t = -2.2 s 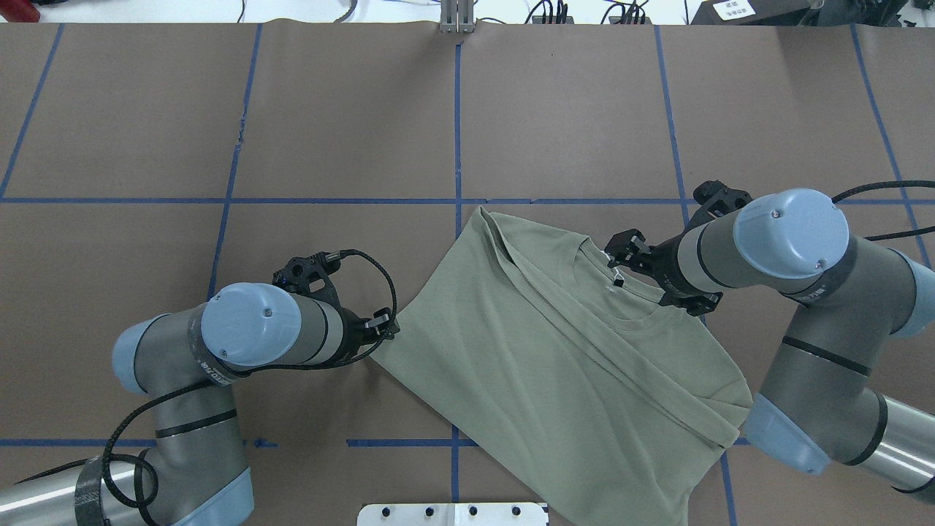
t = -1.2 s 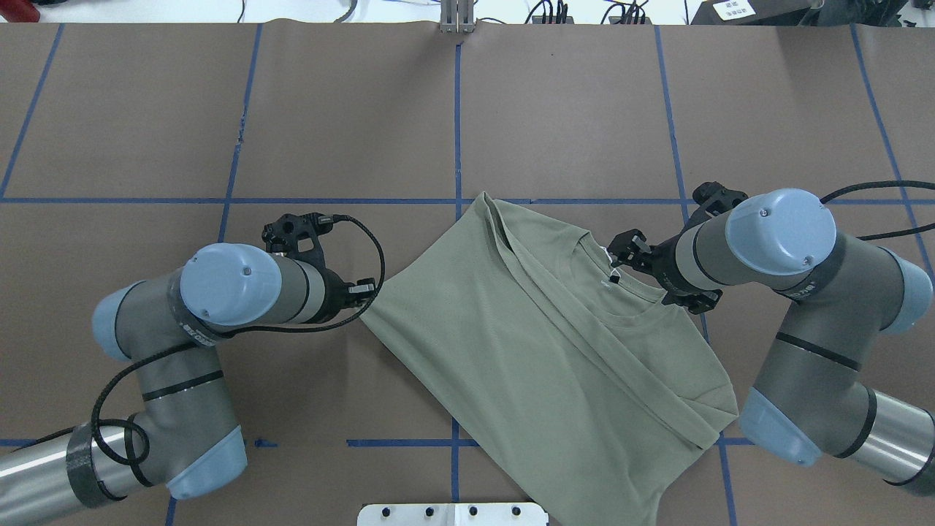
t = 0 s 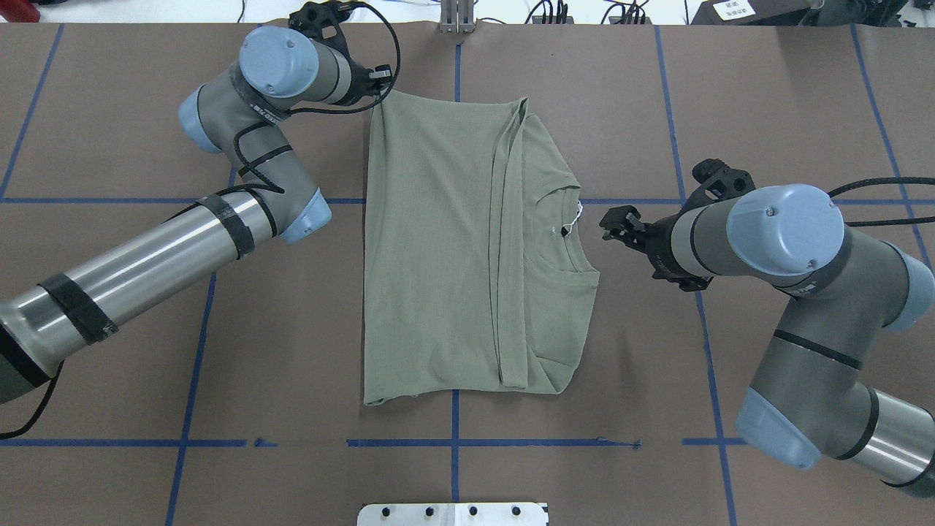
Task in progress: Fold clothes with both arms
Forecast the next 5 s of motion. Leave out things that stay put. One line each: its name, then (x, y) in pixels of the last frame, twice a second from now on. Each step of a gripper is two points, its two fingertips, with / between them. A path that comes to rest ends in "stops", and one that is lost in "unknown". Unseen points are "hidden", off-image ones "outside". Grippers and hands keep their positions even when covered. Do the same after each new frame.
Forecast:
robot's left gripper: (374, 90)/(376, 89) (335, 120)/(364, 111) (315, 141)/(345, 132) (307, 148)/(337, 139) (306, 152)/(335, 141) (304, 156)/(333, 145) (304, 158)/(334, 146) (305, 157)/(334, 145) (308, 155)/(337, 142) (310, 153)/(339, 140) (314, 152)/(342, 137)
robot's right gripper: (608, 236)/(653, 271) (562, 247)/(610, 279) (497, 306)/(552, 324) (495, 348)/(551, 333) (498, 358)/(534, 328) (508, 371)/(532, 346) (499, 385)/(524, 357) (503, 391)/(523, 367) (512, 382)/(514, 380) (556, 379)/(556, 379) (584, 395)/(586, 393)

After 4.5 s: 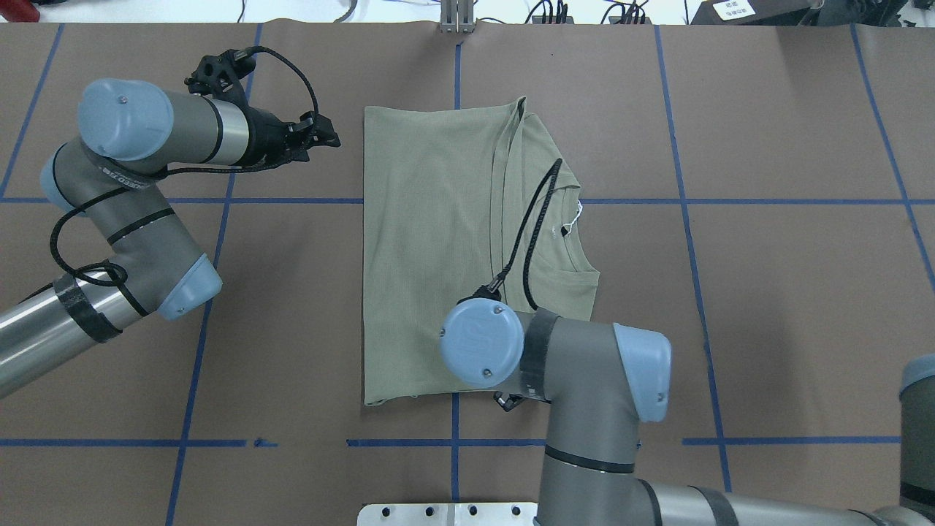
robot's left gripper: (311, 153)/(339, 139) (314, 152)/(342, 137) (314, 151)/(342, 137) (314, 152)/(342, 137) (314, 153)/(343, 138) (315, 152)/(344, 137) (315, 152)/(344, 137) (316, 152)/(344, 137) (316, 153)/(345, 138) (350, 224)/(377, 205) (364, 337)/(394, 317)
robot's right gripper: (559, 380)/(560, 379) (584, 396)/(587, 393) (562, 394)/(606, 369) (533, 362)/(588, 378) (549, 344)/(591, 374) (554, 344)/(590, 373) (554, 354)/(584, 378) (556, 359)/(580, 378) (565, 367)/(567, 369) stops

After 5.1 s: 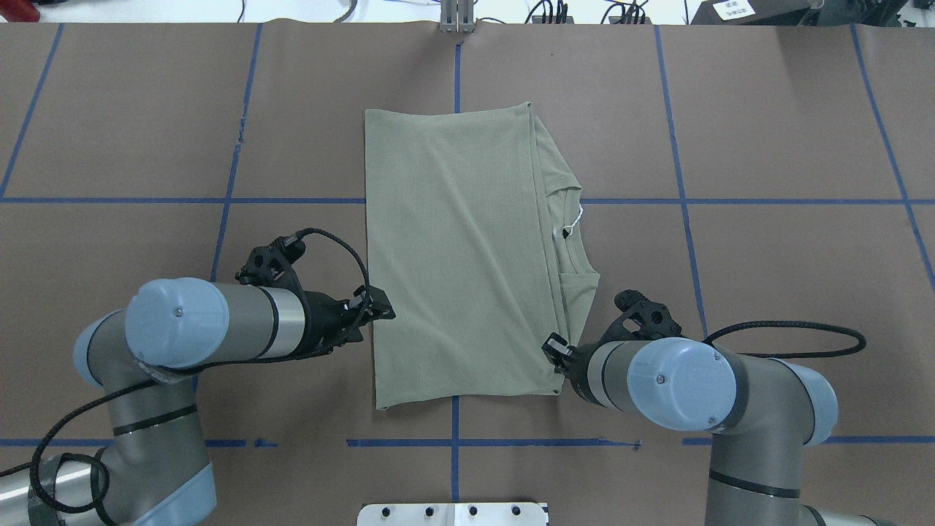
olive green shirt: (472, 254) (472, 254) (472, 254) (472, 256) (473, 269) (475, 293) (475, 264) (476, 235) (476, 221) stops
robot's left gripper: (365, 346)/(395, 326) (372, 390)/(403, 372) (377, 401)/(402, 387) (389, 395)/(390, 394) (365, 406)/(366, 406) (372, 407)/(373, 406) (375, 270)/(376, 270) (366, 190)/(367, 189) (369, 168)/(370, 167) (343, 129)/(359, 121) (275, 92)/(323, 81)
robot's right gripper: (561, 367)/(563, 369) (561, 367)/(564, 369) (561, 367)/(564, 369) (561, 367)/(564, 369) (563, 385)/(566, 387) (562, 406)/(565, 408) (565, 302)/(568, 304) (559, 191)/(561, 193) (545, 161)/(547, 163) (551, 105)/(577, 121) (633, 68)/(682, 85)

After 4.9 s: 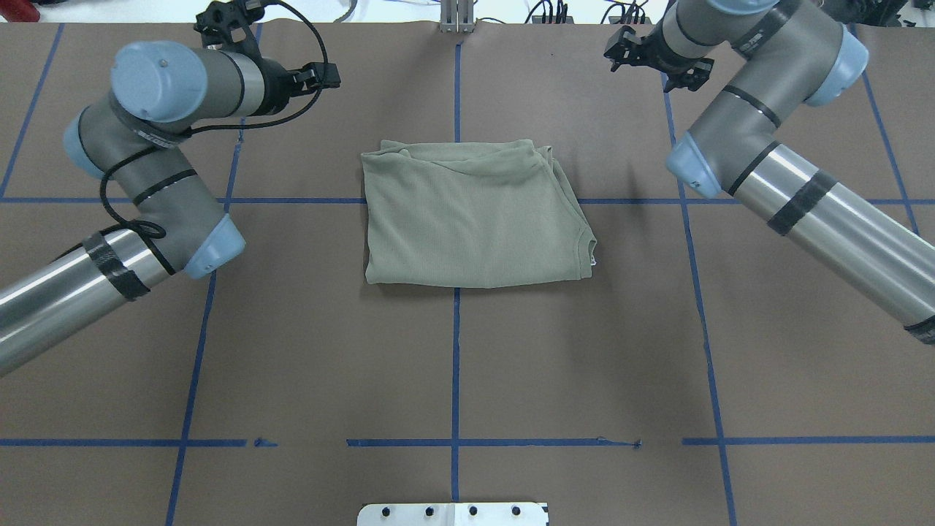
robot's left gripper: (287, 97)/(333, 83) (145, 70)/(195, 80) outside outside outside outside outside outside outside outside outside
robot's right gripper: (618, 69)/(666, 87) (776, 67)/(829, 69) (927, 91)/outside outside outside outside outside outside outside outside outside

